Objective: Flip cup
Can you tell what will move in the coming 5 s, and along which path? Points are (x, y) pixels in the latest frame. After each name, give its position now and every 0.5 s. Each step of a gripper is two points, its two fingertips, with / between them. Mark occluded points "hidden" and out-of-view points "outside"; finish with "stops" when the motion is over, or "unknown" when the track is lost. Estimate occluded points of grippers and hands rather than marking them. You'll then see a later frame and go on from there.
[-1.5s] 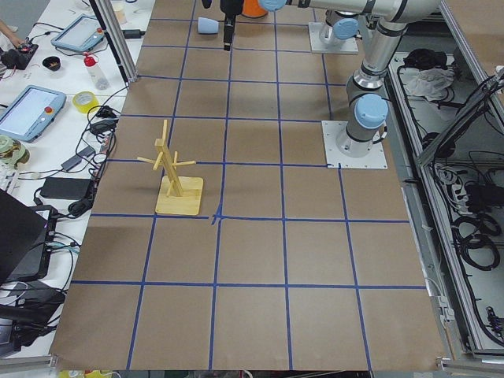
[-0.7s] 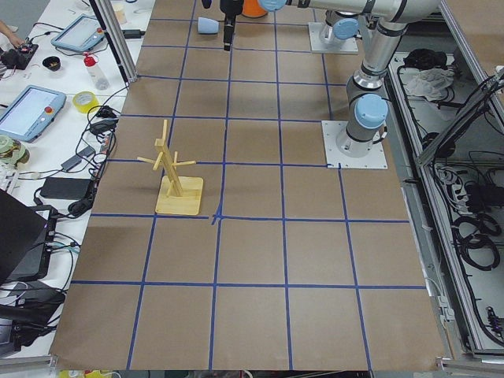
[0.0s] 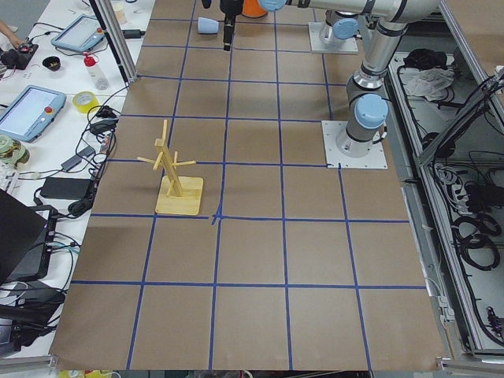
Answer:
robot's right gripper: outside outside outside (213, 3)/outside (215, 18)/(217, 8) (215, 24)/(217, 14) (215, 29)/(217, 19) (214, 33)/(216, 23) (211, 34)/(213, 25) (208, 31)/(210, 23) (206, 30)/(204, 22)

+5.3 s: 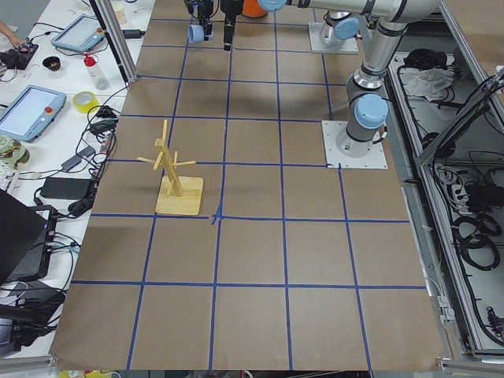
light blue cup: (198, 33) (201, 53) (206, 64) (211, 74) (216, 84) (218, 89) stops
robot's left gripper: (227, 51)/(229, 36) (227, 51)/(229, 36) (227, 51)/(229, 36) (227, 51)/(229, 36) (227, 51)/(229, 36) (227, 51)/(229, 36) (227, 51)/(229, 36) (227, 52)/(228, 36) (228, 66)/(229, 47) (225, 79)/(226, 58) (220, 91)/(222, 70)
robot's right gripper: (206, 41)/(202, 33) (211, 58)/(201, 51) (216, 73)/(203, 69) (222, 81)/(208, 78) (226, 86)/(211, 84) (229, 88)/(212, 85) (229, 81)/(211, 76) (226, 54)/(210, 45) (223, 20)/(215, 9) outside outside

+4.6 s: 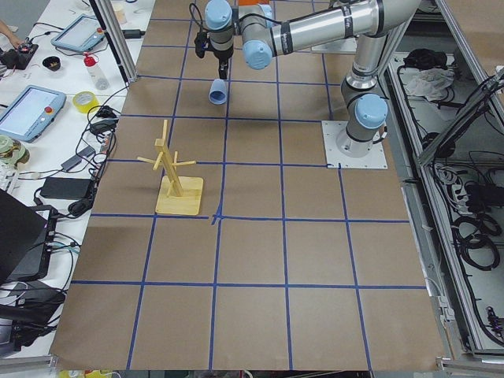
light blue cup: (218, 91) (218, 91) (218, 91) (218, 91) (218, 91) (218, 91) hidden hidden hidden hidden (208, 116)
robot's left gripper: (223, 81)/(225, 61) (219, 91)/(221, 71) (214, 93)/(216, 73) (214, 97)/(216, 77) (217, 98)/(218, 79) (217, 96)/(217, 77) (217, 86)/(217, 76) (216, 78)/(216, 77) (215, 77)/(215, 75) (213, 95)/(213, 94) (210, 107)/(210, 106)

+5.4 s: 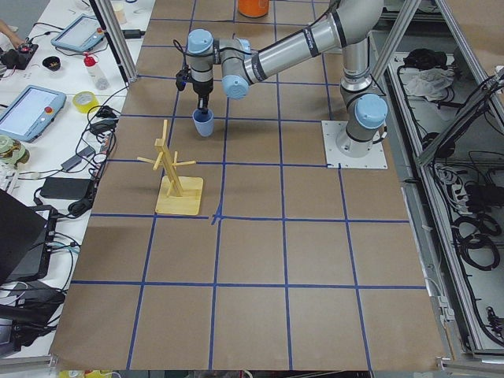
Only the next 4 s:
light blue cup: (203, 123) (198, 125) (194, 128) stops
robot's left gripper: (205, 114)/(205, 113) (197, 116)/(197, 116) (195, 120)/(196, 119) (194, 121)/(195, 116) (198, 107)/(201, 94) (219, 77)/(222, 63) (229, 62)/(232, 49) (231, 59)/(234, 45) (232, 59)/(235, 45)

